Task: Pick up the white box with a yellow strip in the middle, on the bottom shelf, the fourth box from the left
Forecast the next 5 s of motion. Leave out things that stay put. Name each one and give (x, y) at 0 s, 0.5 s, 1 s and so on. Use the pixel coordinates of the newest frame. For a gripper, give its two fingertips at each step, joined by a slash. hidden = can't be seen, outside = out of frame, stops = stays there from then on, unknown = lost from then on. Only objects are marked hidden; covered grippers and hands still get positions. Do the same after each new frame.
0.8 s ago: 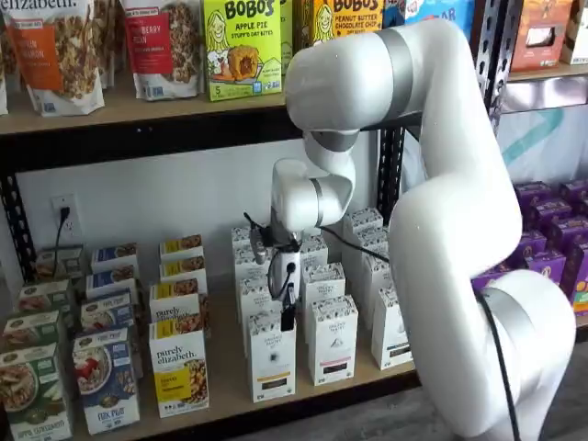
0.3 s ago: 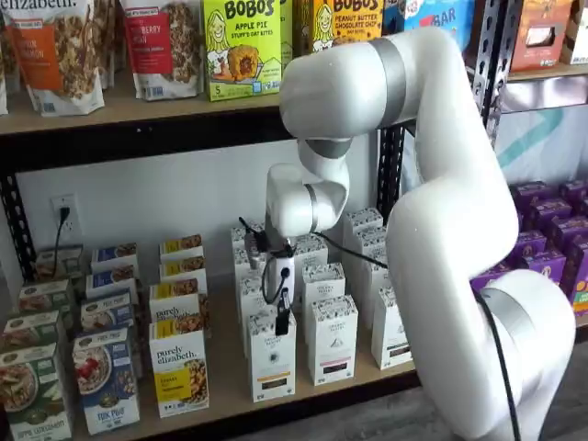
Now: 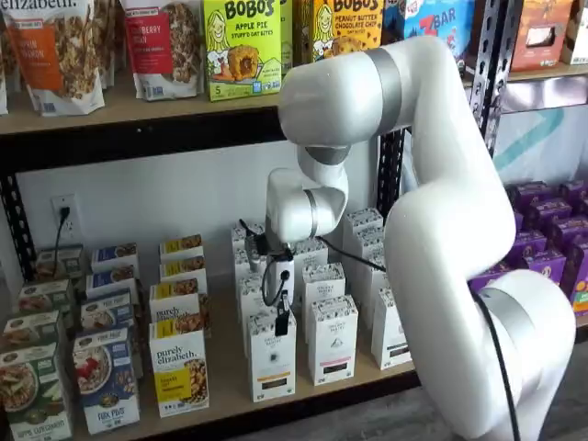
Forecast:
white box with yellow strip: (272, 356) (272, 356) (272, 356) (272, 356) (272, 356) (272, 356) (272, 356) (271, 357) (271, 358) (272, 361) (273, 368)
robot gripper: (281, 335)/(276, 311) (282, 335)/(277, 311) (283, 336)/(277, 312) (280, 342)/(275, 318) (280, 346)/(275, 322) (282, 348)/(276, 325) (281, 349)/(275, 328) (279, 349)/(274, 332) (277, 350)/(274, 335) (277, 352)/(274, 337) (279, 359)/(275, 343)

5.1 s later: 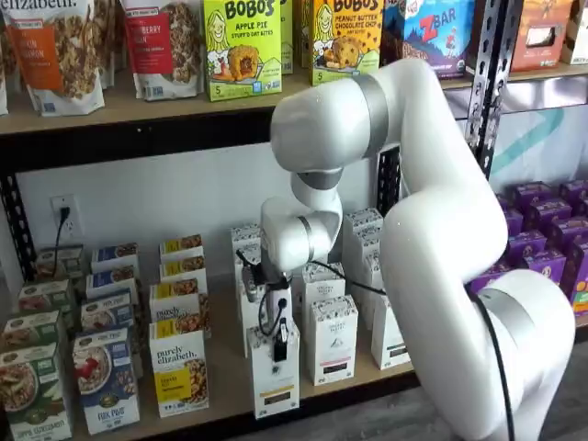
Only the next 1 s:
white box with yellow strip: (274, 369) (280, 371) (287, 365)
robot gripper: (279, 360)/(276, 345) (287, 362)/(283, 346) (294, 355)/(290, 340)

